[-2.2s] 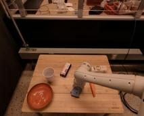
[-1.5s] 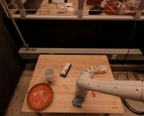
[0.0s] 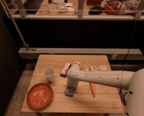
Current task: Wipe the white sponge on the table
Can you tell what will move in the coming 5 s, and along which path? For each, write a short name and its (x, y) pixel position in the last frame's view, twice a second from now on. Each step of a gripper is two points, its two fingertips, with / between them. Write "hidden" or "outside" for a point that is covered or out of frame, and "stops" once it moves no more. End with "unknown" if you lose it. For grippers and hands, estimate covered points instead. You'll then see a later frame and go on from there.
robot's right gripper: (75, 88)/(69, 87) (81, 82)/(75, 80) (87, 88)/(81, 86) (88, 95)/(81, 93) (79, 95)/(72, 93) (73, 88)/(67, 88) (77, 84)/(71, 83) (88, 87)/(81, 85) (88, 97)/(81, 95) (76, 98)/(69, 97) (69, 89)/(62, 89)

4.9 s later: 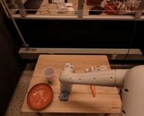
robot's right gripper: (69, 91)/(62, 91) (74, 84)/(68, 83) (87, 85)/(81, 83) (91, 94)/(84, 92) (80, 98)/(74, 96) (73, 91)/(66, 91) (79, 84)/(73, 83) (88, 86)/(82, 84) (92, 96)/(85, 94) (82, 98)/(75, 97) (73, 92)/(66, 92)

